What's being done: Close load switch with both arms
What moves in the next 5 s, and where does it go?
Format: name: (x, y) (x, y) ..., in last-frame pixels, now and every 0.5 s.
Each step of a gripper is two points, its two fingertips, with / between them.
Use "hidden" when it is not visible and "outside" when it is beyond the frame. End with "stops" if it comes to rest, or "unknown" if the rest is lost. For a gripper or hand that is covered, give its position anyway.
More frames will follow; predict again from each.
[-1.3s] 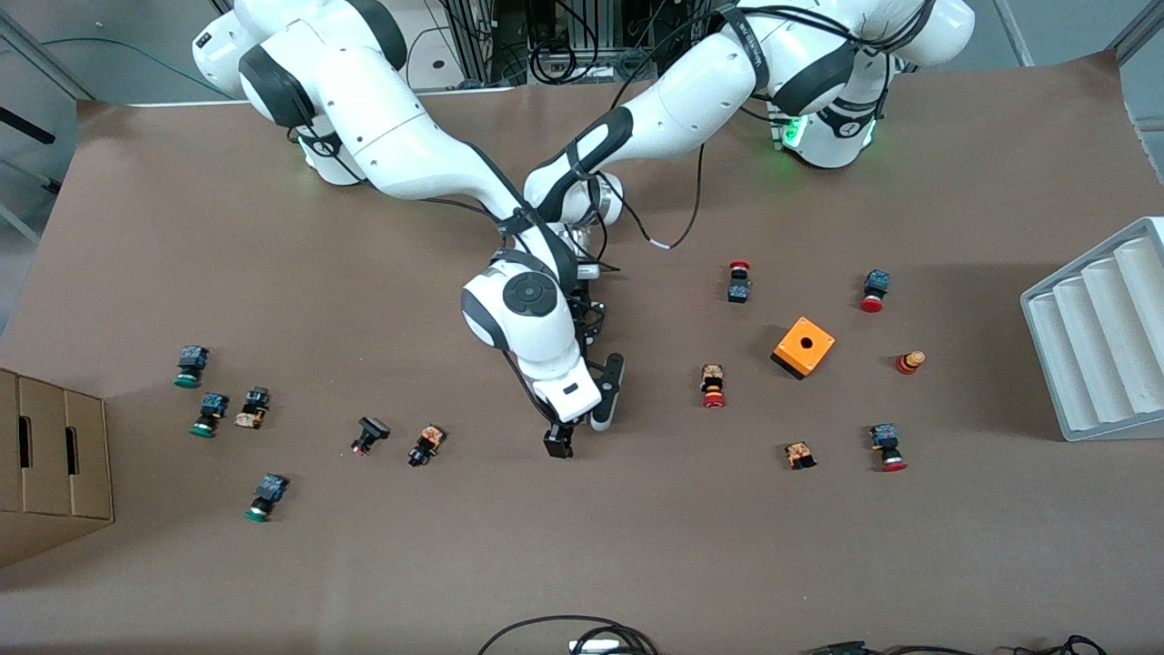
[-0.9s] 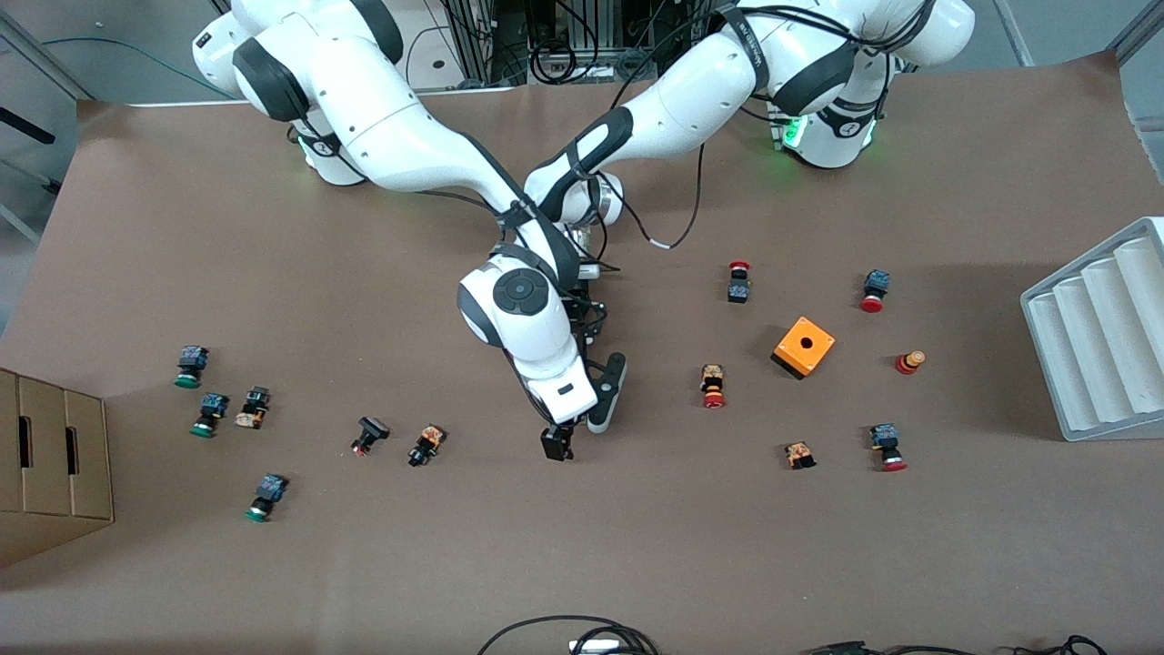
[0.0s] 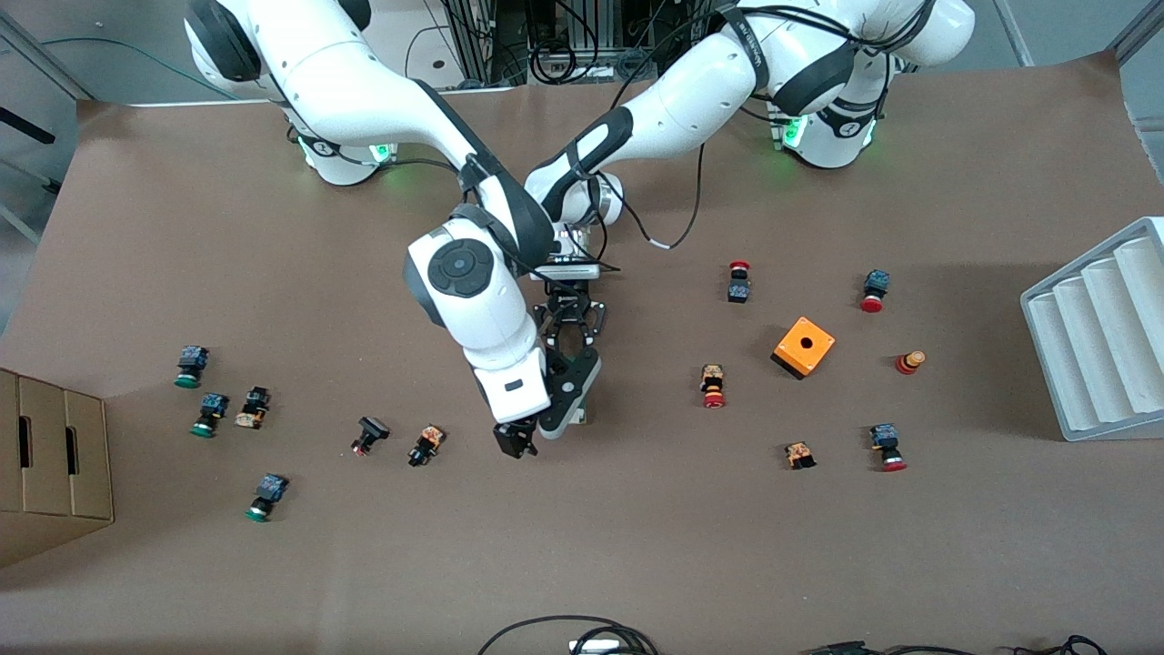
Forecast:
robot's left gripper: (558, 361)/(583, 360) (557, 361)/(583, 360) (553, 360)/(592, 358) (548, 358)/(593, 357) (544, 352)/(589, 349) (549, 350)/(595, 350) (554, 331)/(601, 339) (573, 321)/(621, 337) (628, 313)/(687, 331) (754, 329)/(823, 340) (854, 331)/(927, 337)
robot's right gripper: (533, 452)/(562, 404) (485, 455)/(530, 410) (421, 441)/(479, 407) (337, 444)/(402, 416) (238, 433)/(305, 416) (181, 422)/(248, 410) (146, 418)/(213, 404) (127, 393)/(195, 378) (122, 373)/(191, 357) (115, 374)/(186, 359) (109, 380)/(180, 365)

